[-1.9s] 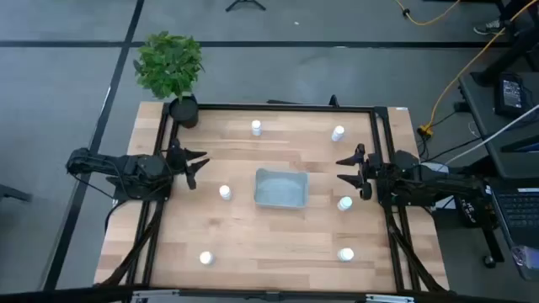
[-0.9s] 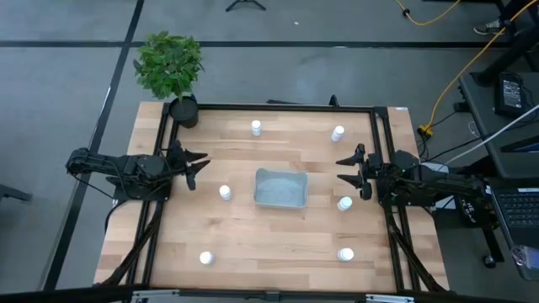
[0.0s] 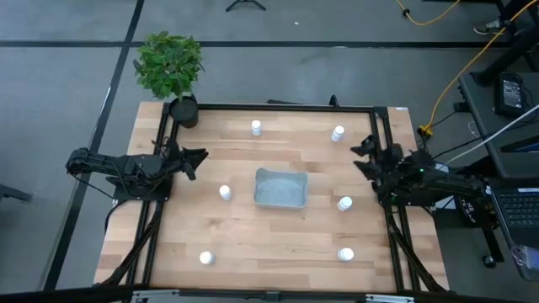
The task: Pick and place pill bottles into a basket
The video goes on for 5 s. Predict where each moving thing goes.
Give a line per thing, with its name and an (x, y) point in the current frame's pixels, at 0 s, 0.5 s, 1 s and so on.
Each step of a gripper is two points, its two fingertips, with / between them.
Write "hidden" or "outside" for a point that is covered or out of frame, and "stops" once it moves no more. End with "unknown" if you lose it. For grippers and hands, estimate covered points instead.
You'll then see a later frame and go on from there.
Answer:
white pill bottle: (344, 203) (344, 203) (344, 203) (344, 203) (344, 203) (344, 203) hidden hidden hidden hidden (307, 172)
robot's left gripper: (206, 150)/(208, 152) (204, 146)/(207, 149) (199, 136)/(200, 140) (216, 119)/(218, 127) (227, 119)/(231, 129) (225, 123)/(235, 143) (231, 126)/(241, 146) (234, 127)/(244, 147) stops
robot's right gripper: (355, 161)/(352, 148) (404, 143)/(398, 129) (376, 136)/(373, 124) (370, 127)/(373, 115) (364, 155)/(369, 145) (361, 186)/(372, 172) (346, 203)/(359, 191) (342, 208)/(354, 195) (342, 210)/(352, 199) (340, 209)/(345, 202) (319, 187)/(323, 179)

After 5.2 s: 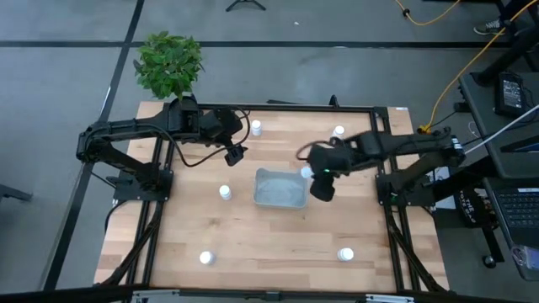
white pill bottle: (307, 172) hidden hidden hidden hidden (299, 183) stops
robot's left gripper: (238, 128)/(248, 148) (230, 125)/(240, 145) (214, 116)/(227, 135) (215, 117)/(228, 137) (215, 118)/(228, 138) (215, 118)/(228, 138) (215, 119)/(228, 139) (214, 117)/(228, 135) (211, 112)/(227, 129) (215, 110)/(231, 127) (214, 109)/(231, 126)
robot's right gripper: (313, 177)/(316, 169) (298, 184)/(299, 175) (298, 192)/(299, 183) (297, 187)/(299, 180) (295, 190)/(298, 177) (289, 176)/(293, 160) (314, 122)/(323, 108) (336, 122)/(346, 111) (334, 133)/(344, 124) (331, 137)/(340, 127) (333, 137)/(341, 130)

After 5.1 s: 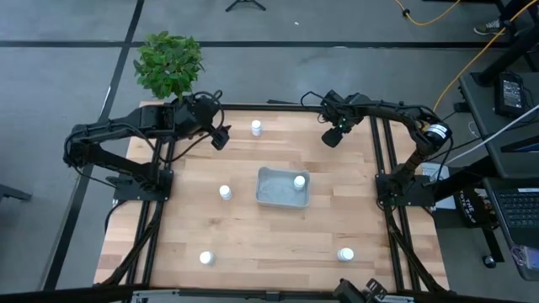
white pill bottle: hidden hidden (297, 151) (286, 173) hidden hidden (286, 178) stops
robot's left gripper: (214, 109)/(230, 125) (214, 107)/(229, 125) (213, 105)/(228, 124) (214, 105)/(228, 125) (215, 106)/(228, 126) (215, 106)/(228, 126) (215, 106)/(228, 126) (230, 107)/(239, 126) (255, 122)/(262, 137) (255, 109)/(265, 124) (251, 113)/(260, 127)
robot's right gripper: (335, 137)/(341, 131) (326, 137)/(331, 131) (298, 157)/(298, 148) (285, 183)/(286, 174) (287, 188)/(289, 180) (285, 185)/(288, 175) (285, 185)/(289, 169) (298, 133)/(306, 117) (313, 130)/(322, 115) (313, 140)/(322, 125) (311, 140)/(319, 125)

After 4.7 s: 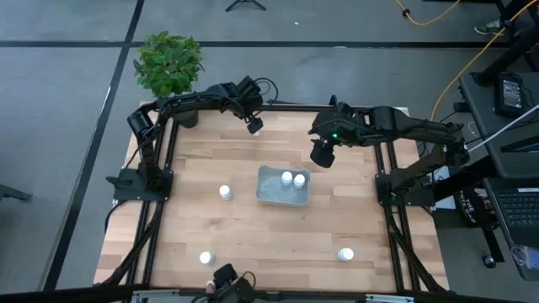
white pill bottle: (256, 128) hidden hidden hidden hidden hidden (269, 167) (272, 173) (275, 177) hidden hidden
robot's left gripper: (251, 111)/(260, 125) (251, 115)/(260, 129) (252, 122)/(259, 133) (258, 125)/(261, 131) (258, 127)/(260, 133) (265, 133)/(266, 142) (266, 159)/(267, 169) (272, 171)/(273, 179) (274, 173)/(275, 181) (275, 166)/(275, 174) (273, 169)/(274, 178)
robot's right gripper: (312, 141)/(320, 126) (310, 140)/(319, 125) (310, 140)/(319, 125) (310, 140)/(319, 125) (310, 139)/(319, 124) (313, 135)/(322, 120) (319, 133)/(329, 118) (328, 134)/(338, 119) (332, 143)/(340, 127) stops

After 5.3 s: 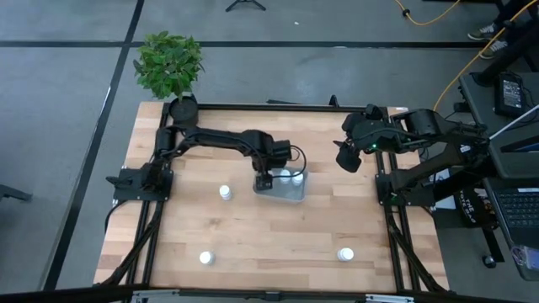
white pill bottle: (225, 193) (225, 193) (225, 193) (225, 193) hidden hidden hidden (239, 189) (257, 178) (271, 178) hidden
robot's left gripper: (265, 166)/(266, 179) (256, 150)/(259, 167) (221, 162)/(225, 181) (216, 184)/(220, 200) (224, 184)/(230, 198) (226, 185)/(232, 198) (226, 190)/(230, 198) (238, 186)/(240, 194) (255, 170)/(255, 179) (269, 177)/(268, 185) (269, 185)/(267, 193)
robot's right gripper: (334, 143)/(343, 127) (335, 139)/(344, 124) (334, 133)/(345, 118) stops

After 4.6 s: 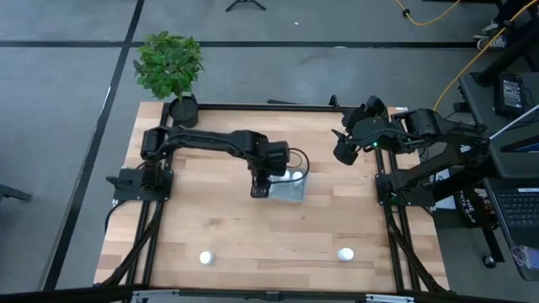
white pill bottle: (273, 178) hidden hidden hidden (263, 189) stops
robot's left gripper: (269, 179)/(268, 188) (269, 184)/(268, 192) (270, 184)/(268, 192) (264, 184)/(262, 192) (263, 181)/(260, 195) (257, 172)/(254, 188) (252, 153)/(252, 167) (247, 130)/(249, 145) stops
robot's right gripper: (333, 131)/(343, 115) (333, 131)/(343, 115) (333, 131)/(343, 115) (333, 131)/(343, 115) (333, 131)/(343, 115) (331, 151)/(336, 133) (343, 206)/(343, 187) (336, 241)/(349, 226) (334, 258)/(353, 248) (337, 260)/(356, 251) (341, 259)/(353, 253)

